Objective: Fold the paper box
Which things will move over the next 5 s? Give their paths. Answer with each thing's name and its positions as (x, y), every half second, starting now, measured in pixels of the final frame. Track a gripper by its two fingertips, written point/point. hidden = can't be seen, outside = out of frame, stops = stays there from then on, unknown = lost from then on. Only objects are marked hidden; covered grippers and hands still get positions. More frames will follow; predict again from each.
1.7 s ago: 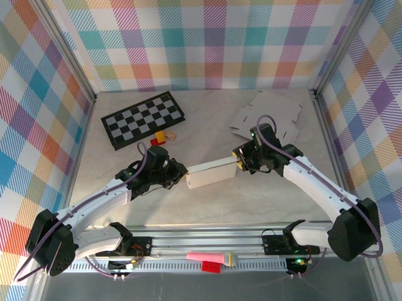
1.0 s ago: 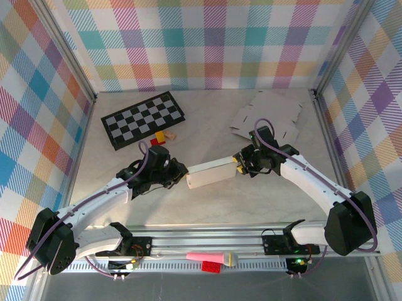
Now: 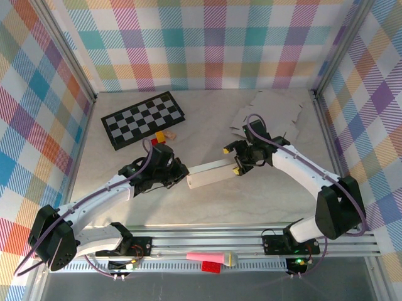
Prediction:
folded white paper box: (212, 173) (209, 173) (172, 174) (150, 176) stops
flat white cardboard box blank: (267, 121) (267, 121) (267, 121) (267, 121) (267, 121) (267, 121) (267, 121) (255, 135) (245, 149) (240, 161) (239, 162)
robot's left gripper: (187, 174)/(187, 173) (181, 181)/(190, 176) (159, 162)/(169, 156) (144, 169)/(153, 164) (152, 169)/(162, 163) (199, 162)/(207, 155) (240, 152)/(245, 145) (239, 150)/(243, 144) (209, 167)/(214, 159) (206, 172)/(212, 163) (205, 174)/(211, 165)
robot's right gripper: (226, 153)/(233, 168) (224, 163)/(227, 170) (186, 162)/(189, 166) (159, 165)/(166, 171) (179, 166)/(193, 174) (261, 133)/(265, 146) (275, 118)/(279, 129) (269, 123)/(274, 132) (241, 151)/(247, 162) (265, 128)/(271, 138) (266, 139)/(272, 147)

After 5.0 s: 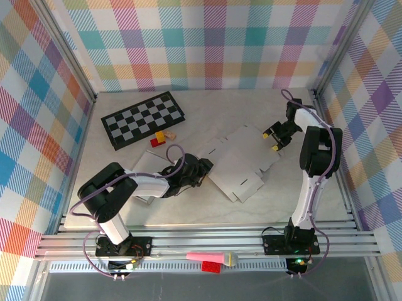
flat white cardboard box blank: (239, 162) (238, 157) (237, 152) (226, 132) (217, 125) (216, 125) (222, 123) (238, 117) (241, 119) (241, 123) (241, 127)
robot's left gripper: (205, 174)/(211, 165) (205, 173)/(210, 165) (211, 165)/(211, 165) (213, 130)/(213, 130) (212, 123)/(212, 123) (210, 123)/(210, 123) (213, 125)/(214, 122) (198, 129)/(211, 122) (187, 132)/(205, 140) (191, 121)/(207, 133) (204, 119)/(215, 129)
robot's right gripper: (266, 139)/(272, 147) (266, 139)/(273, 147) (266, 138)/(273, 146) (268, 113)/(273, 125) (234, 135)/(237, 150) (229, 126)/(230, 138) (232, 127)/(232, 127) (252, 111)/(252, 111) (258, 110)/(258, 111) (260, 113)/(260, 114) (260, 113)/(260, 113)

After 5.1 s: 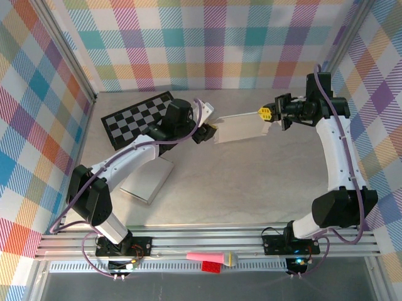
flat white cardboard box blank: (241, 127) (240, 134) (239, 140) (239, 142) (238, 143) (237, 144) (237, 147) (242, 152) (242, 151) (241, 154) (240, 157)
robot's left gripper: (207, 120)/(214, 128) (212, 123)/(212, 124) (212, 138)/(212, 138) (210, 137)/(211, 137) (211, 138)/(212, 138) (211, 139)/(211, 139) (210, 141)/(210, 141) (205, 140)/(213, 144) (183, 142)/(193, 142) (176, 152)/(184, 150) (178, 155)/(185, 153)
robot's right gripper: (260, 113)/(260, 113) (264, 97)/(265, 107) (253, 100)/(255, 115) (239, 101)/(243, 113) (237, 104)/(239, 110) (237, 108)/(238, 111) (236, 112)/(237, 115) (241, 118)/(241, 119) (241, 120)/(241, 120) (232, 127)/(232, 127) (230, 133)/(230, 133)

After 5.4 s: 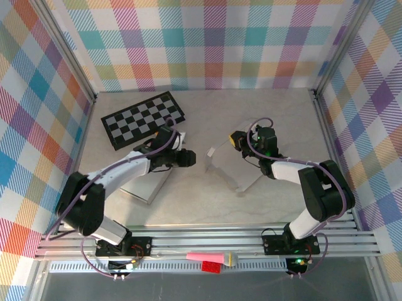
flat white cardboard box blank: (240, 157) (241, 158) (242, 158) (243, 158) (242, 157) (242, 158) (241, 159) (240, 160) (238, 163) (235, 163) (231, 152)
robot's left gripper: (187, 160)/(194, 160) (199, 163)/(206, 164) (203, 162)/(210, 165) (206, 160)/(212, 163) (205, 157)/(213, 161) (205, 159)/(213, 161) (208, 157)/(216, 159) (210, 157)/(212, 158) (207, 157)/(208, 157) (205, 152)/(205, 152) (200, 143)/(201, 143)
robot's right gripper: (229, 136)/(229, 136) (228, 136)/(228, 137) (229, 136)/(229, 137) (227, 134)/(228, 135) (228, 136)/(228, 136) (228, 136)/(228, 136) (229, 137)/(229, 137) (229, 137)/(229, 138) (227, 138)/(227, 139) (231, 131)/(235, 142) (255, 104)/(262, 115)

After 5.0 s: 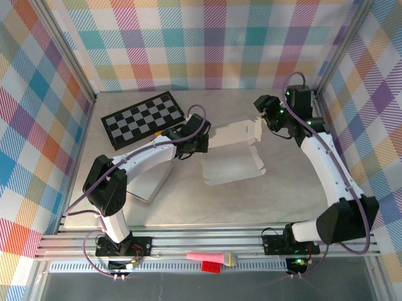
flat white cardboard box blank: (231, 152) (232, 156) (232, 156) (231, 150) (231, 146) (232, 145) (229, 141) (225, 132) (222, 122) (220, 124) (218, 126)
robot's left gripper: (200, 143)/(201, 143) (201, 146)/(202, 146) (201, 147)/(202, 147) (199, 140)/(200, 140) (199, 137)/(200, 137) (200, 138)/(200, 138) (200, 137)/(200, 137) (190, 125)/(190, 125) (195, 127)/(195, 127) stops
robot's right gripper: (255, 104)/(262, 115) (249, 113)/(256, 122) (242, 116)/(249, 125) (252, 129)/(258, 136) (253, 135)/(259, 140) (251, 130)/(255, 135) (246, 129)/(249, 134) (267, 89)/(271, 93) (254, 95)/(255, 98) (245, 98)/(247, 101) (242, 102)/(244, 104)

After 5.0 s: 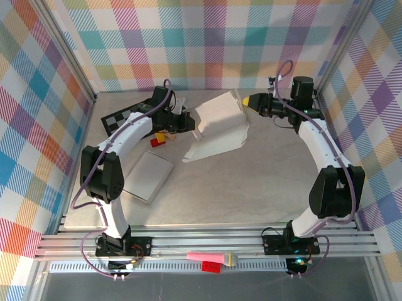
flat white cardboard box blank: (218, 126) (219, 128) (220, 131) (222, 132) (222, 129) (224, 131) (227, 132) (229, 137) (227, 148) (224, 158) (224, 164)
robot's left gripper: (195, 129)/(196, 128) (196, 128)/(196, 128) (196, 131)/(196, 131) (196, 132)/(196, 132) (196, 132)/(196, 132) (196, 132)/(196, 132) (197, 134)/(198, 134) (198, 136)/(199, 136) (201, 147)/(201, 147) (199, 160)/(199, 160) (198, 158)/(199, 158)
robot's right gripper: (242, 102)/(244, 104) (242, 105)/(245, 106) (239, 109)/(243, 109) (238, 110)/(243, 109) (240, 109)/(242, 109) (237, 113)/(243, 113) (237, 115)/(243, 114) (244, 119)/(244, 119) (245, 134)/(245, 134) (243, 152)/(243, 152) (240, 153)/(243, 153)

